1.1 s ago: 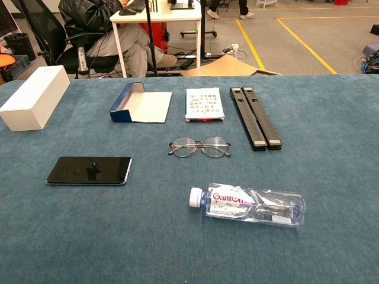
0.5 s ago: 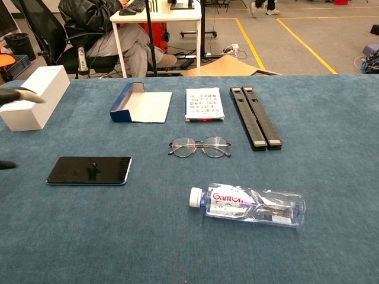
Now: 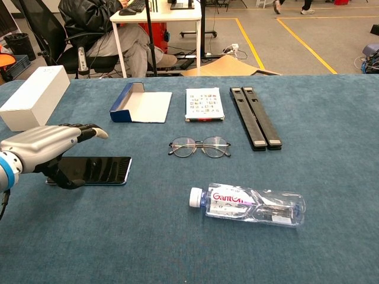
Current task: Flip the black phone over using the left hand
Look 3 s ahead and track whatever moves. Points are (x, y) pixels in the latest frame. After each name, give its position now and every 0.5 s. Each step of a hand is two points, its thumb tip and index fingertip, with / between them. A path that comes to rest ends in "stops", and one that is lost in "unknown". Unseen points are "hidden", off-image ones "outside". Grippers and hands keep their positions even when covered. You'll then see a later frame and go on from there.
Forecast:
smartphone with black screen and teal back: (89, 170) (90, 169) (90, 166) (86, 171) (78, 180) (86, 166) (86, 169)
left robot hand: (83, 182)/(107, 137) (88, 185)/(108, 144) (88, 181)/(109, 149) (78, 181)/(103, 160) (64, 183)/(93, 175) (82, 151)/(104, 147) (82, 119)/(102, 102)

